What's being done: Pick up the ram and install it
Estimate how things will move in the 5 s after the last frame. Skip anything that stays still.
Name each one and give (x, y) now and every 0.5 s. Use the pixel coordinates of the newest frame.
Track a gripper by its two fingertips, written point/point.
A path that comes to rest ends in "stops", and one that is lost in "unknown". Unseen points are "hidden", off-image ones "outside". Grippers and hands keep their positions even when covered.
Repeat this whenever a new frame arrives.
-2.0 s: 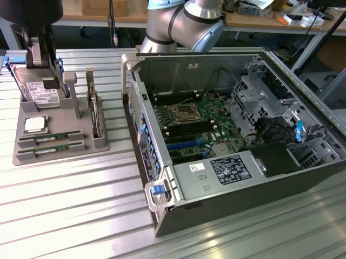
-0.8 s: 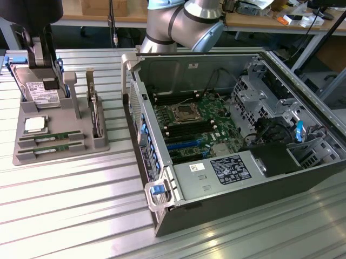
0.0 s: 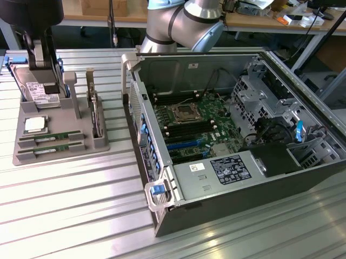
gripper: (52, 83)/(53, 91) (53, 87)/(54, 94) (54, 89)/(54, 96) (54, 90)/(55, 98) (55, 92)/(56, 100) (55, 94)/(56, 102) (56, 96)/(57, 104) (57, 98)/(58, 106) (57, 100)/(58, 107) (58, 102)/(59, 109) (58, 103)/(59, 111)

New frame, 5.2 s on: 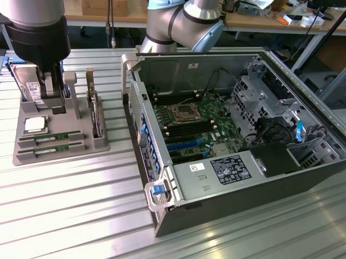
gripper: (59, 104)/(59, 112) (59, 106)/(60, 113) (60, 108)/(61, 115) (60, 109)/(61, 117) (61, 111)/(62, 118) (61, 112)/(62, 119) (61, 112)/(62, 119) (60, 113)/(60, 120) (59, 114)/(60, 122) (59, 116)/(60, 123) (59, 118)/(60, 125)

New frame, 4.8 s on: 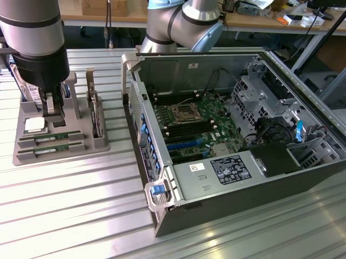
gripper: (59, 117)/(60, 124) (59, 119)/(59, 126) (59, 121)/(59, 128) (57, 123)/(58, 131) (56, 126)/(56, 134) (55, 128)/(56, 136) (55, 131)/(56, 138) (54, 135)/(54, 142) (54, 140)/(54, 147) (54, 143)/(55, 150) (55, 145)/(55, 149)

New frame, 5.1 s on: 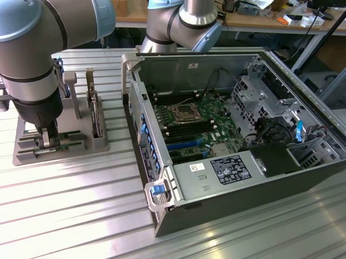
green RAM stick: (50, 149) (50, 149) (50, 149) (50, 148) (49, 147) (49, 146) (48, 145) (48, 143) (47, 142) (46, 140) (45, 139)
gripper: (55, 145)/(55, 149) (55, 146)/(55, 147) (55, 146)/(55, 147) (54, 145)/(54, 146) (54, 144)/(54, 145) (53, 143)/(53, 144) (52, 141)/(53, 142) (52, 139)/(52, 140) (51, 138)/(51, 139) (51, 137)/(51, 138) (50, 135)/(50, 136)

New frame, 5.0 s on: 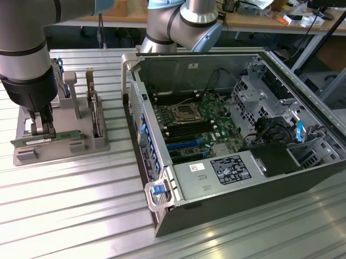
green RAM stick: (45, 139) (44, 136) (43, 134) (42, 132) (40, 129) (39, 127) (38, 124) (36, 121) (35, 119) (34, 116) (33, 113)
gripper: (50, 135)/(50, 136) (49, 133)/(49, 134) (48, 130)/(48, 131) (47, 128)/(47, 129) (45, 125)/(45, 126) (44, 122)/(44, 123) (43, 120)/(43, 121) (42, 117)/(42, 117) (42, 115)/(42, 115) (40, 111)/(40, 112) (39, 109)/(39, 109)

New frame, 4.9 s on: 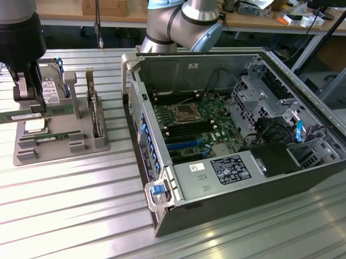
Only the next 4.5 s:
green RAM stick: (33, 114) (32, 110) (30, 107) (29, 104) (28, 100) (26, 97) (25, 93) (24, 89) (22, 85) (21, 80)
gripper: (40, 109)/(40, 110) (38, 106)/(38, 107) (37, 102)/(37, 103) (36, 98)/(36, 99) (35, 96)/(35, 97) (34, 92)/(34, 93) (33, 89)/(33, 90) (31, 84)/(31, 85) (30, 79)/(30, 80) (28, 74)/(28, 75)

